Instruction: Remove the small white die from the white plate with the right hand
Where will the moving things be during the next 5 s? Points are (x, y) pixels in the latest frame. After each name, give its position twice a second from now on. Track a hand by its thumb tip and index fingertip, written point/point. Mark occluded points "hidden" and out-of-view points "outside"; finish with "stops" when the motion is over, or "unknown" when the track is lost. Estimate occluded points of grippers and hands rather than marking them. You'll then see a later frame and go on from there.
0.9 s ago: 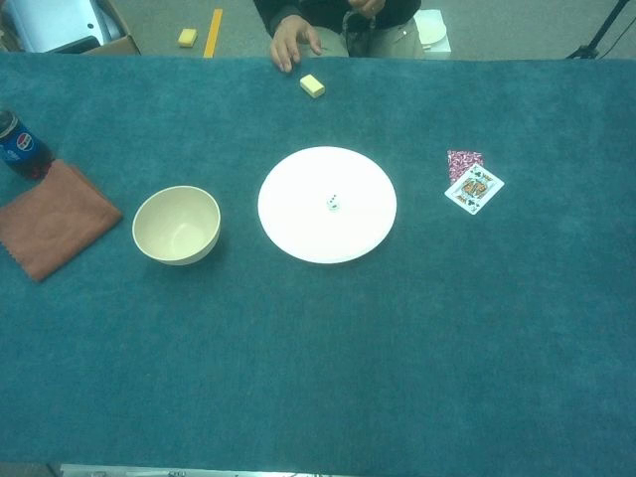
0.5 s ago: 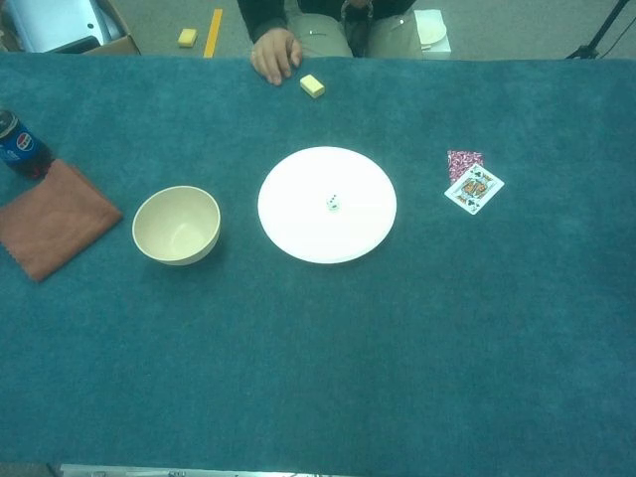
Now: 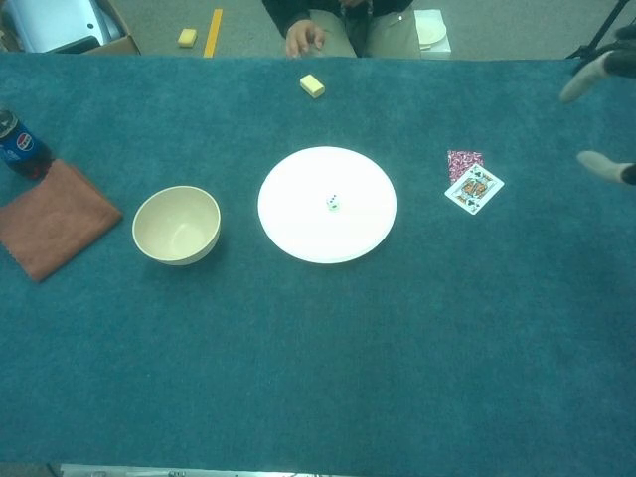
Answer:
small white die: (333, 203) (333, 203) (333, 203) (333, 203) (333, 203) (333, 201) (334, 194) (365, 172) (366, 135) (265, 228) (227, 262)
silver robot hand: (579, 157)/(562, 98) (451, 172)/(435, 130) (400, 189)/(388, 159) (358, 201)/(348, 178) (339, 207)/(330, 186) (336, 207)/(328, 191) (337, 200)/(330, 186) (366, 179)/(363, 165) (368, 144)/(366, 127) (377, 126)/(351, 47) (486, 117)/(467, 31)
human hand on the left: (320, 48)/(305, 53) (329, 36)/(316, 55) outside outside outside outside outside outside outside outside outside

